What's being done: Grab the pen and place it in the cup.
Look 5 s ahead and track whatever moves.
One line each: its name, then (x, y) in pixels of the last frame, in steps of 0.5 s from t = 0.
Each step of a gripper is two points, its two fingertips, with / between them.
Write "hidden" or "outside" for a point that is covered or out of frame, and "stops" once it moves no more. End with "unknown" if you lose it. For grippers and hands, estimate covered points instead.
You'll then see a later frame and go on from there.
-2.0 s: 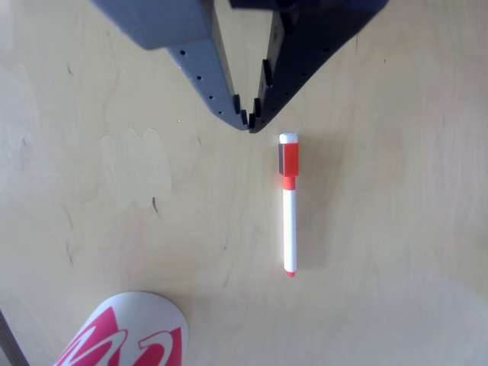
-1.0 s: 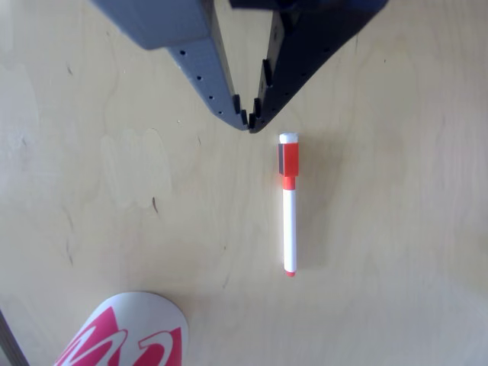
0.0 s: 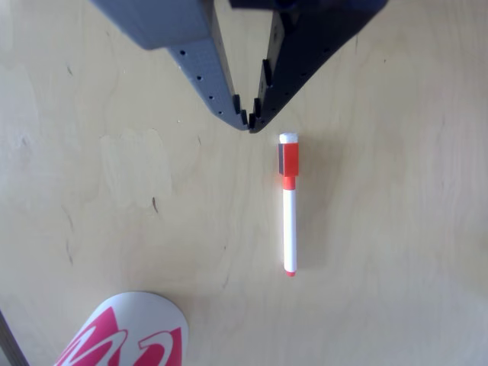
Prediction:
red and white marker pen: (289, 204) (289, 204) (281, 188) (266, 155) (250, 121) (235, 109) (220, 128) (210, 132) (212, 129) (217, 126) (220, 123)
grey and black gripper: (246, 130)/(252, 133) (246, 130)/(252, 133) (246, 130)/(252, 133) (232, 132)/(252, 133) (218, 134)/(252, 133) (201, 135)/(252, 133) (180, 134)/(252, 133) stops

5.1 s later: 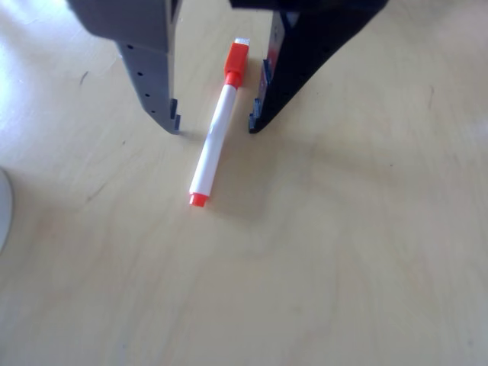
red and white marker pen: (220, 122) (241, 120) stops
grey and black gripper: (178, 134)/(252, 133) (232, 133)/(252, 133) stops

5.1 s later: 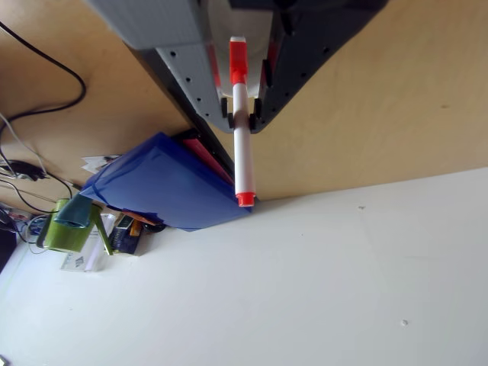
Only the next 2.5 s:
red and white marker pen: (242, 120) (242, 120) (239, 88) (237, 53) (236, 31) (235, 9)
grey and black gripper: (233, 133)/(252, 133) (233, 133)/(252, 133) (222, 134)/(252, 133) (214, 135)/(252, 133) stops

